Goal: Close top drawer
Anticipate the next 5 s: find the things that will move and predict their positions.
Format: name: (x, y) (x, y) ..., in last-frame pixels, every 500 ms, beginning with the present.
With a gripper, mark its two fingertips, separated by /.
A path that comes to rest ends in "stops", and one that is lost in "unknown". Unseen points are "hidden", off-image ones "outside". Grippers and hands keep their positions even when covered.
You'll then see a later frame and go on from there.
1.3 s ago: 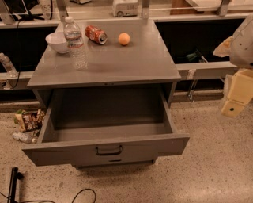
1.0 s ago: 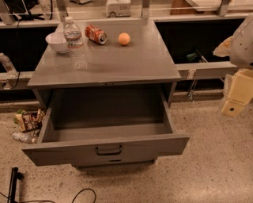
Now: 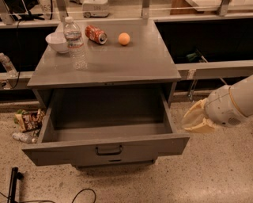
gray drawer with black handle: (108, 125) (108, 125) (108, 125) (108, 125) (108, 125) (108, 122) (108, 118) (108, 113) (108, 109) (108, 105) (108, 101)
robot gripper with yellow fingers: (182, 122)/(184, 128) (174, 128)/(176, 133) (169, 134)/(171, 139) (165, 140)/(166, 145) (158, 147)/(159, 152) (153, 143)/(154, 148) (152, 138)/(152, 142) (152, 131)/(153, 136) (154, 125)/(155, 129) (153, 119)/(153, 123) (151, 114)/(151, 118)

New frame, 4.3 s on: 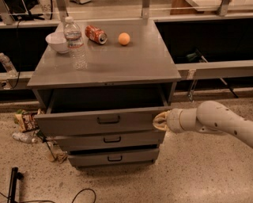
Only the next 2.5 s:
gray drawer with black handle: (108, 106) (108, 102) (108, 100) stops
robot gripper with yellow fingers: (153, 121)/(154, 124) (152, 116)/(152, 120) (151, 113)/(152, 117) (153, 115)/(154, 119) (157, 120)/(158, 124) (161, 123)/(162, 126)

